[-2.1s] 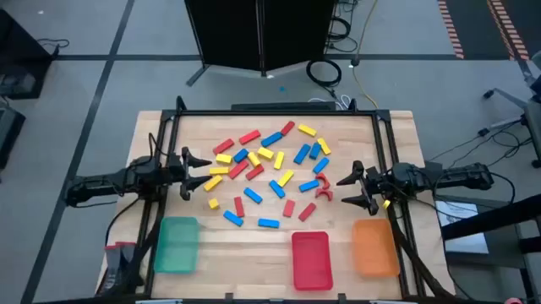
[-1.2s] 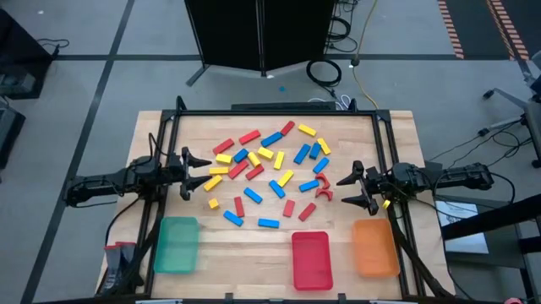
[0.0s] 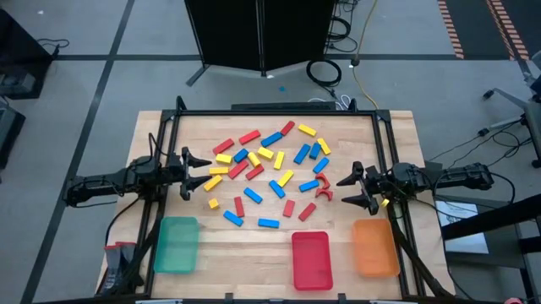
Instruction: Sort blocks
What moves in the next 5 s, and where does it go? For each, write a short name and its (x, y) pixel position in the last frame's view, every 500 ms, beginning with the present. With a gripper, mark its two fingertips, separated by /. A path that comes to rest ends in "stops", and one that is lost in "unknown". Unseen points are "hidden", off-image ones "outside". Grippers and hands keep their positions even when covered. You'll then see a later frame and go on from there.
robot's left gripper: (212, 164)/(213, 177) (212, 164)/(213, 177) (202, 145)/(203, 156) (213, 148)/(212, 160) (217, 185)/(224, 195) (212, 197)/(214, 212) (213, 194)/(219, 207) (212, 196)/(217, 209) (213, 198)/(219, 210) (211, 200)/(214, 207) (211, 200)/(215, 210)
robot's right gripper: (340, 199)/(336, 185) (338, 191)/(335, 177) (337, 183)/(336, 172) stops

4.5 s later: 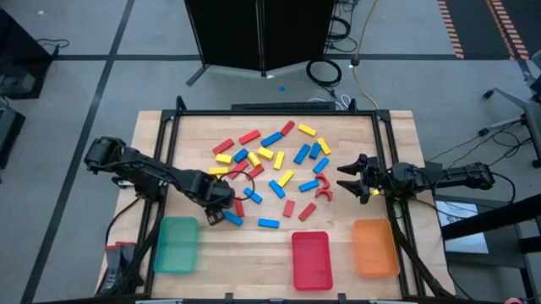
small yellow cube: hidden hidden hidden hidden (281, 153) (287, 151) (292, 151) stops
robot's left gripper: (211, 200)/(214, 207) (211, 200)/(215, 210) (206, 204)/(208, 210) (228, 196)/(231, 203) (270, 162)/(272, 169) (292, 146)/(294, 153) (296, 150)/(297, 157) stops
robot's right gripper: (336, 181)/(336, 169) (336, 181)/(336, 169) (336, 182)/(336, 170) (337, 177)/(337, 167) (338, 174)/(338, 164) (338, 158)/(341, 143) (305, 153)/(311, 137) (303, 168)/(306, 147) (298, 159)/(304, 140) (292, 156)/(298, 138) (292, 158)/(298, 139)

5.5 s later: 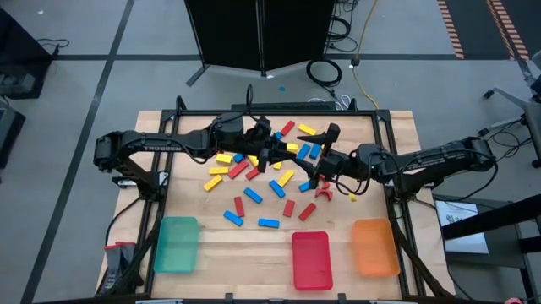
small yellow cube: (292, 149) (292, 150) (292, 150) (302, 145) (316, 137) hidden hidden hidden hidden hidden hidden
robot's left gripper: (296, 150)/(296, 155) (296, 151)/(296, 156) (296, 152)/(296, 157) (296, 150)/(295, 161) (286, 151)/(288, 162) (281, 151)/(284, 164) (280, 149)/(283, 161) (260, 145)/(267, 160) (263, 144)/(264, 160) (264, 141)/(263, 157) (272, 145)/(269, 160)
robot's right gripper: (290, 156)/(296, 137) (288, 155)/(292, 144) (289, 152)/(291, 144) (293, 145)/(296, 138) (329, 171)/(332, 165) (365, 237)/(366, 231) (380, 244)/(383, 235) (377, 250)/(382, 234) (374, 249)/(379, 234) stops

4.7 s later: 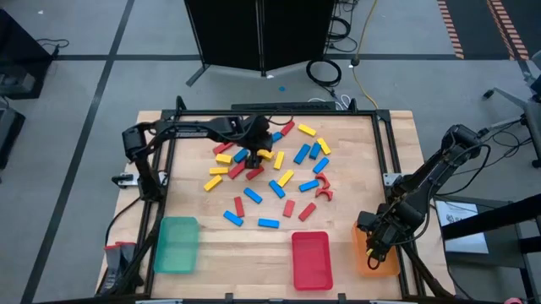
yellow rectangular block: (265, 153) (265, 153) (265, 153) (265, 152) (272, 143) (288, 124) (291, 139) (291, 142) stops
robot's left gripper: (267, 142)/(265, 157) (266, 147)/(262, 162) (268, 149)/(263, 163) (264, 154)/(262, 160) (273, 140)/(272, 147) (291, 123)/(292, 131) (292, 137)/(292, 145) (290, 139)/(290, 148) (293, 144)/(292, 152) stops
robot's right gripper: (370, 249)/(375, 234) (369, 248)/(374, 233) (367, 248)/(372, 234) (367, 248)/(372, 234) (355, 241)/(360, 230) (328, 164)/(337, 156) (322, 143)/(330, 129) (298, 151)/(305, 132) (294, 151)/(299, 132) (295, 150)/(298, 135) (295, 147)/(297, 140)

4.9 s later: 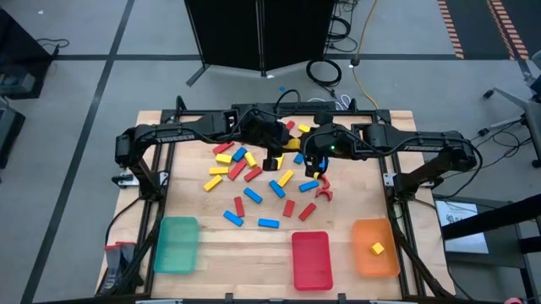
yellow rectangular block: (292, 144) hidden hidden hidden hidden hidden (365, 241) stops
yellow cylinder: (250, 159) (250, 159) (250, 159) (250, 159) (250, 159) (250, 159) hidden hidden hidden hidden (287, 115)
robot's left gripper: (296, 141)/(295, 150) (297, 134)/(295, 155) (277, 138)/(274, 161) (272, 141)/(269, 162) (275, 140)/(272, 161) (276, 139)/(274, 160) (257, 145)/(252, 163) (257, 150)/(246, 165) (252, 157)/(246, 165) (257, 149)/(255, 156) (282, 112)/(284, 120)
robot's right gripper: (295, 147)/(297, 139) (295, 146)/(297, 139) (333, 173)/(335, 166) (371, 216)/(374, 209) (373, 236)/(376, 230) (370, 242)/(378, 227) (365, 241)/(373, 227) (365, 241)/(373, 228) (365, 241)/(373, 228) (357, 235)/(366, 222) (342, 163)/(356, 153)

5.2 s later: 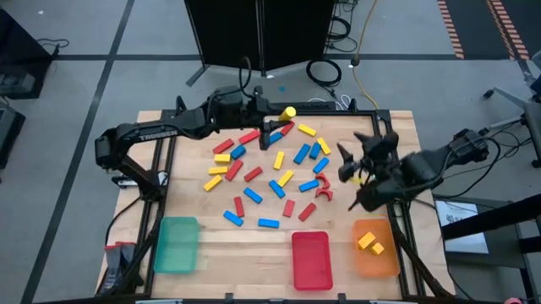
yellow cylinder: (287, 115) (293, 121) (295, 124) (295, 125) (295, 125) (294, 126) (299, 121) (343, 141) (358, 199) (375, 245) (381, 263)
robot's left gripper: (290, 112)/(291, 120) (298, 119)/(299, 129) (300, 123)/(300, 133) (300, 123)/(300, 133) (300, 123)/(300, 133) (300, 124)/(300, 134) (299, 123)/(300, 147) (262, 119)/(264, 142) (215, 122)/(221, 137) (226, 129)/(232, 144) (226, 148)/(232, 162)
robot's right gripper: (338, 140)/(354, 130) (304, 131)/(314, 112) (290, 135)/(297, 113) (288, 130)/(295, 111) (288, 130)/(294, 112) (288, 128)/(290, 119) (292, 124)/(295, 116) (348, 145)/(351, 138) (354, 204)/(356, 198) (379, 247)/(383, 242) (380, 253)/(391, 241)

